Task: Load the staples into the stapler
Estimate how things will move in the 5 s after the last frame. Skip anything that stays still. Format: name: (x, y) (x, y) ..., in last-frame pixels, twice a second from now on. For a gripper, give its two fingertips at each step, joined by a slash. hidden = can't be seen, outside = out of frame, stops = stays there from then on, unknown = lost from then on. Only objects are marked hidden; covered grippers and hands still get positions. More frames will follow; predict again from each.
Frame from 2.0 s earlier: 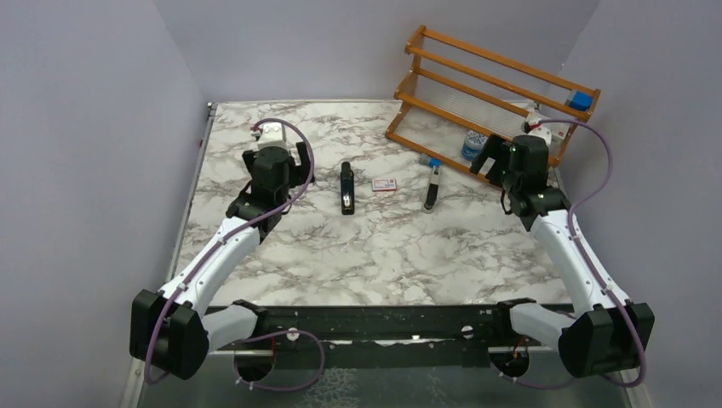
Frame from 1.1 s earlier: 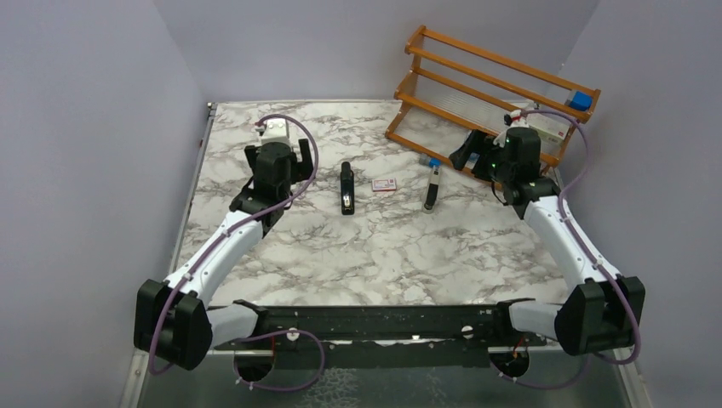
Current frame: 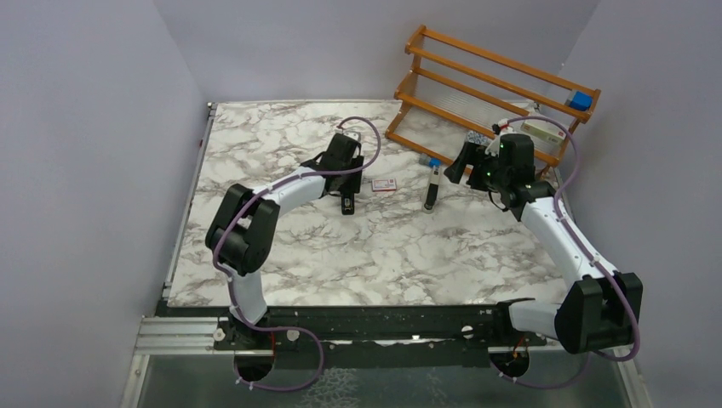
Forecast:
black stapler: (347, 188) (349, 189) (345, 201) (346, 217) (358, 222) (365, 225) (366, 227) (367, 229) (367, 232) stops
robot's left gripper: (341, 184)/(356, 186) (345, 183)/(352, 185) (345, 193)/(350, 197) (347, 210)/(352, 215) (356, 216)/(359, 222) (365, 219)/(368, 226) (369, 222)/(371, 229) (371, 222)/(373, 229) (371, 226)/(374, 232) stops
robot's right gripper: (447, 171)/(471, 177) (444, 175)/(467, 179) (443, 177)/(466, 182) (440, 177)/(460, 178) (418, 199)/(436, 200) (399, 212)/(417, 214) (393, 217)/(411, 219) (391, 217)/(409, 217) (388, 214)/(406, 214) (392, 215)/(411, 214) (412, 200)/(436, 202)

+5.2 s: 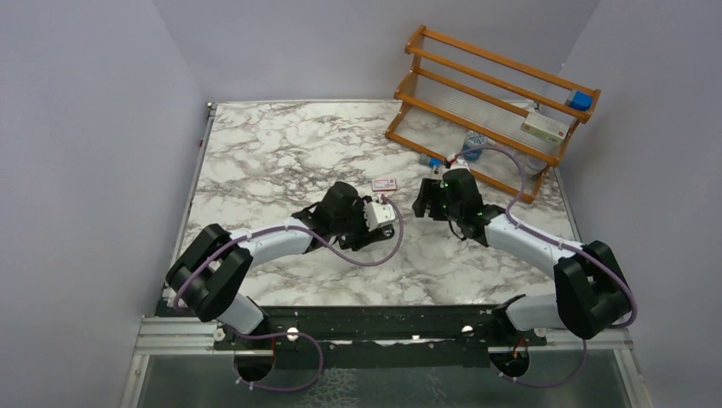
black stapler: (367, 237) (367, 237) (367, 237) (367, 238) (367, 238) (368, 236) (367, 234) (366, 231) (365, 226) (371, 206) (365, 203)
robot's left gripper: (370, 220)/(376, 240) (384, 215)/(388, 235) (386, 225)/(388, 236) (385, 230)/(386, 241) (385, 231)/(386, 239) (385, 226)/(387, 235) (382, 226)/(384, 235) (386, 213)/(389, 222) (378, 207)/(383, 216) (380, 194)/(385, 203) (370, 192)/(375, 200)
robot's right gripper: (414, 205)/(438, 207) (419, 214)/(443, 216) (417, 219)/(440, 220) (409, 224)/(431, 226) (403, 228)/(424, 230) (398, 228)/(417, 229) (391, 227)/(409, 227) (390, 224)/(409, 223) (390, 224)/(409, 222) (389, 224)/(409, 222) (406, 201)/(426, 199)

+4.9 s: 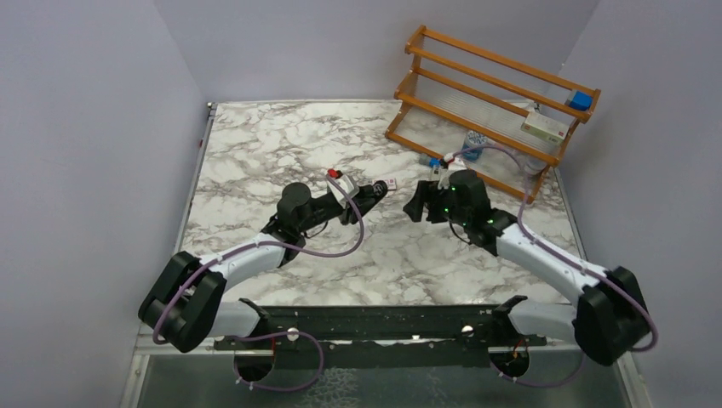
black stapler: (364, 202) (365, 212) (370, 211) (371, 211) (363, 216) (361, 208) (368, 188) (367, 199) (367, 203) (366, 201) (365, 192)
robot's left gripper: (370, 190)/(375, 199) (371, 201)/(376, 209) (376, 199)/(381, 208) (380, 197)/(385, 205) (378, 201)/(384, 208) (376, 184)/(382, 191) (374, 168)/(381, 175) (374, 180)/(380, 187) (378, 186)/(383, 194) (376, 185)/(382, 193) (377, 178)/(383, 186)
robot's right gripper: (404, 208)/(426, 206) (394, 194)/(397, 194) (386, 195)/(387, 195) (382, 187)/(382, 188) (379, 198)/(379, 198) (379, 216)/(379, 216) (376, 230)/(376, 230) (394, 184)/(402, 184) (387, 187)/(401, 187) (383, 186)/(391, 187) (386, 181)/(386, 181)

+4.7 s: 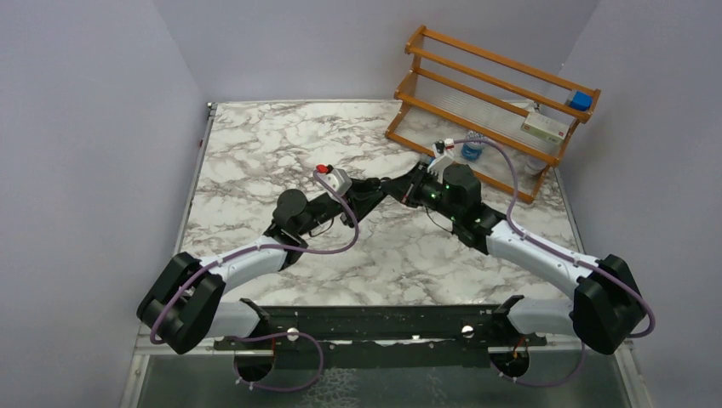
black stapler: (365, 200) (365, 187) (367, 169) (368, 147) (364, 136) (351, 133) (339, 139) (346, 161) (354, 175) stops
robot's left gripper: (377, 183)/(383, 191) (378, 161)/(384, 170) (374, 145)/(381, 154) (381, 105)/(389, 116) (380, 96)/(388, 108) (352, 85)/(362, 98) (352, 101)/(361, 113) (368, 123)/(372, 136) (376, 138)/(379, 150) stops
robot's right gripper: (383, 183)/(383, 184) (398, 174)/(399, 175) (399, 172)/(399, 172) (405, 153)/(404, 154) (407, 150)/(405, 154) (409, 175)/(409, 182) (411, 155)/(417, 153) (405, 179)/(408, 160) (384, 194)/(381, 171) (365, 204)/(360, 182) (358, 196)/(358, 193)

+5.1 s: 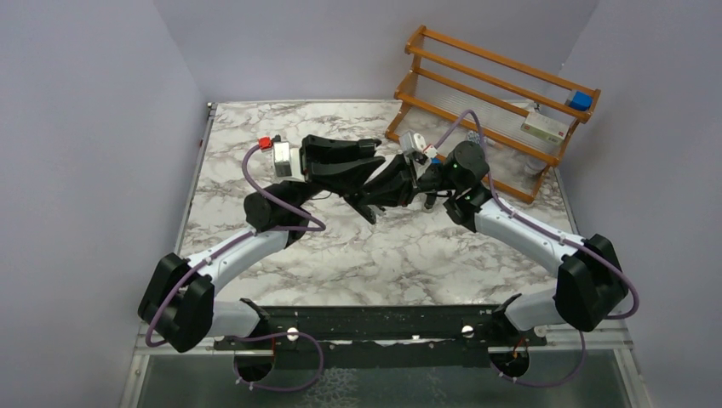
black stapler: (352, 178) (350, 178) (355, 166) (354, 166) (347, 182) (339, 198) (336, 211) stops
robot's left gripper: (380, 142)/(382, 154) (345, 135)/(353, 151) (313, 124)/(335, 150) (284, 119)/(318, 138) (299, 118)/(331, 136) (302, 131)/(332, 144) (302, 132)/(332, 145) (301, 131)/(331, 145) (304, 131)/(334, 145) (314, 134)/(342, 147) (319, 139)/(347, 152)
robot's right gripper: (358, 196)/(357, 193) (363, 194)/(362, 189) (366, 183)/(366, 178) (369, 172)/(371, 168) (358, 198)/(360, 194) (342, 201)/(345, 197) (339, 213)/(341, 210) (335, 215)/(339, 208) (347, 199)/(358, 188) (417, 165)/(434, 165) (424, 187)/(442, 189)

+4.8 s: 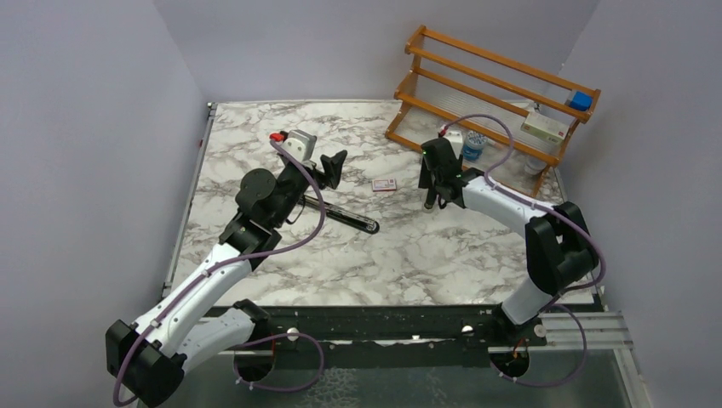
beige and black stapler: (432, 188) (428, 183) (424, 178) (383, 196) (357, 234) (355, 247) (357, 255) stops
robot's left gripper: (319, 137)/(346, 150) (319, 139)/(346, 152) (318, 139)/(346, 153) (296, 133)/(326, 142) (285, 138)/(315, 145) (283, 153)/(313, 159) (283, 161)/(312, 167) (288, 161)/(317, 167) (315, 169)/(338, 186) (359, 214)/(362, 244) (375, 241)/(372, 268)
robot's right gripper: (426, 179)/(444, 181) (427, 193)/(436, 195) (430, 190)/(438, 190) (389, 205)/(394, 200) (367, 244)/(368, 236) (365, 254)/(366, 246) (367, 259)/(367, 251) (363, 255)/(365, 239) (388, 235)/(399, 220) (403, 240)/(419, 232) (407, 240)/(424, 235)

